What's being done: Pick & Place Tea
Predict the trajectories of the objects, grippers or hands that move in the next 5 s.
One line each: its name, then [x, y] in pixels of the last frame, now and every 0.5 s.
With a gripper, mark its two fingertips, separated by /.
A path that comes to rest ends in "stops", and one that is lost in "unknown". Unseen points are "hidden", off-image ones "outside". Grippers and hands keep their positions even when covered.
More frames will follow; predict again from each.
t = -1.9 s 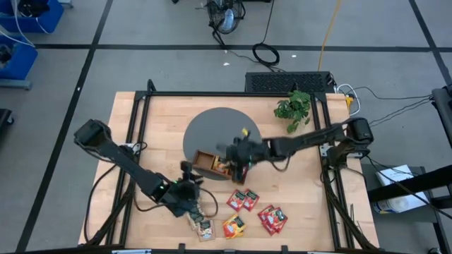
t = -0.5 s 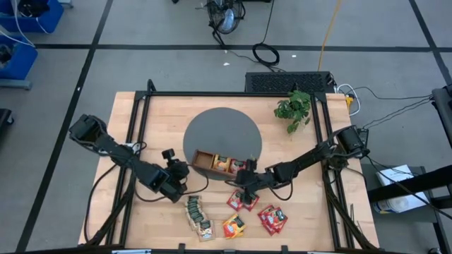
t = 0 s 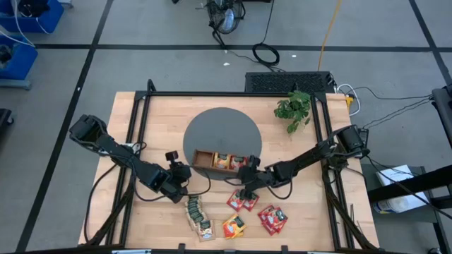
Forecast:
beige tea packet: [206, 230] [206, 230] [206, 230] [206, 230] [206, 230] [206, 230] [208, 227] [210, 225] [211, 222] [210, 212] [207, 200]
robot's left gripper: [189, 166]/[190, 170] [189, 166]/[190, 170] [195, 186]/[194, 190] [196, 235]/[194, 240] [204, 246]/[202, 251] [205, 242]/[203, 246] [208, 234]/[206, 238] [209, 229]/[207, 233] [210, 225]/[208, 229] [210, 224]/[208, 229] [199, 228]/[197, 233]
robot's right gripper: [236, 176]/[236, 176] [233, 174]/[233, 174] [222, 192]/[222, 192] [223, 200]/[223, 200] [217, 221]/[216, 217] [216, 222]/[215, 215] [217, 223]/[216, 216] [214, 217]/[213, 210] [215, 217]/[215, 212] [214, 213]/[214, 213] [214, 209]/[214, 209]

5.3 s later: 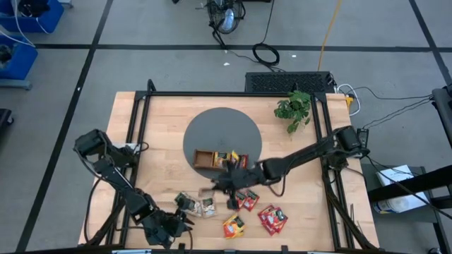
beige tea packet: [206, 193] [205, 156] [205, 154] [207, 156] [207, 158] stops
robot's left gripper: [195, 226]/[193, 230] [195, 224]/[193, 228] [195, 220]/[194, 224] [196, 219]/[194, 224] [196, 219]/[194, 224] [196, 219]/[194, 223] [196, 219]/[194, 223] [196, 219]/[194, 223] [196, 219]/[194, 223] [196, 218]/[195, 223] [198, 215]/[197, 220]
robot's right gripper: [211, 187]/[211, 187] [209, 148]/[209, 148] [209, 150]/[209, 150] [210, 150]/[210, 150] [208, 151]/[209, 146] [210, 142]/[211, 137] [209, 157]/[209, 152] [208, 162]/[208, 162] [211, 164]/[211, 164] [211, 171]/[211, 171] [208, 172]/[208, 172]

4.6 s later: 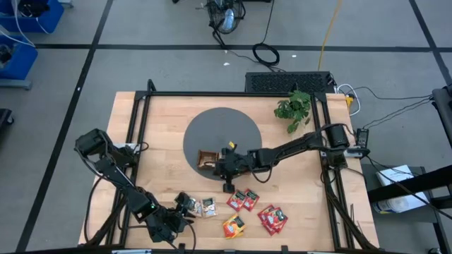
wooden tea box: [225, 162] [225, 162] [226, 156] [226, 154] [226, 154] [226, 154] [226, 153] [228, 152] [228, 152] [227, 153] [226, 155]
beige tea packet: [207, 161] [206, 162] [208, 152] [209, 148] [210, 148] [210, 148] [210, 147] [213, 142] stops
robot's left gripper: [196, 218]/[195, 223] [198, 215]/[197, 220] [198, 216]/[196, 220] [198, 214]/[197, 218] [205, 173]/[205, 177] [206, 156]/[206, 160] [206, 151]/[206, 155] [209, 142]/[210, 146] [214, 136]/[214, 140] [211, 137]/[211, 141] [198, 133]/[199, 136]
robot's right gripper: [212, 173]/[212, 173] [208, 169]/[208, 169] [208, 149]/[208, 149] [212, 142]/[212, 142] [225, 127]/[225, 127] [228, 122]/[228, 122] [226, 130]/[226, 130] [226, 131]/[226, 131] [226, 134]/[226, 134] [224, 137]/[224, 137] [222, 144]/[222, 144]

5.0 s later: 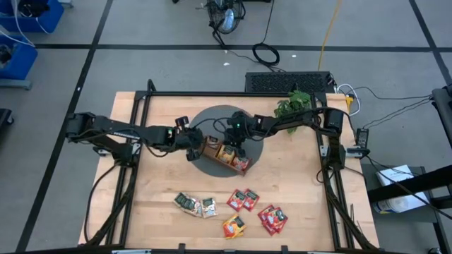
wooden tea box: [226, 155] [225, 165] [225, 166] [225, 166] [225, 166] [225, 164] stops
beige tea packet: [213, 143] [210, 155] stops
robot's left gripper: [198, 133]/[199, 136] [197, 138]/[198, 142] [200, 147]/[201, 151] [201, 159]/[201, 163] [202, 156]/[202, 160] [198, 156]/[198, 160] [201, 157]/[201, 161] [201, 157]/[201, 161] [199, 161]/[199, 165] [203, 187]/[201, 191] [217, 192]/[215, 196]
robot's right gripper: [222, 144]/[222, 144] [220, 151]/[220, 151] [231, 147]/[231, 147] [237, 186]/[237, 186] [231, 185]/[231, 185] [229, 180]/[229, 180] [237, 177]/[237, 177] [235, 172]/[235, 172] [238, 176]/[238, 176] [263, 194]/[263, 194] [259, 201]/[258, 199]

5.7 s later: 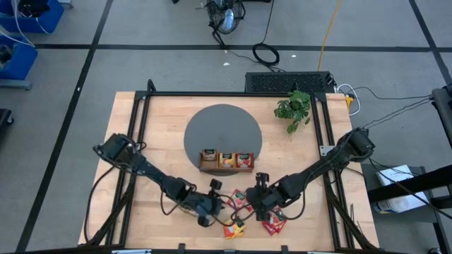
robot's left gripper: [227, 203]/[226, 207] [227, 203]/[226, 207] [229, 201]/[228, 205] [230, 199]/[229, 203] [232, 197]/[231, 201] [232, 196]/[231, 200] [233, 196]/[232, 200] stops
robot's right gripper: [251, 200]/[251, 197] [245, 198]/[246, 194] [247, 193]/[249, 189] [244, 197]/[247, 193] [243, 194]/[245, 190] [249, 205]/[251, 201] [252, 208]/[254, 204] [252, 208]/[255, 204] [249, 204]/[252, 200] [245, 200]/[248, 196] [246, 200]/[248, 198]

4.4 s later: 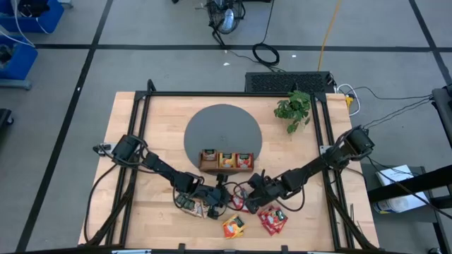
red tea packet: [242, 202] [242, 202] [243, 201] [244, 200] [244, 179] [244, 158] stops
robot's left gripper: [234, 197]/[233, 201] [236, 195]/[235, 199] [237, 195]/[236, 199] [230, 201]/[229, 205] [225, 204]/[224, 208] [224, 202]/[223, 206] [225, 201]/[223, 205] [225, 201]/[223, 205] [225, 201]/[223, 205] [222, 208]/[220, 212] [218, 227]/[216, 231]
robot's right gripper: [245, 200]/[248, 196] [246, 201]/[248, 198] [247, 198]/[247, 198] [248, 194]/[248, 194] [248, 174]/[248, 174] [247, 152]/[247, 152] [247, 154]/[247, 154] [248, 156]/[248, 156] [243, 158]/[243, 155] [237, 172]/[238, 167] [247, 205]/[247, 201]

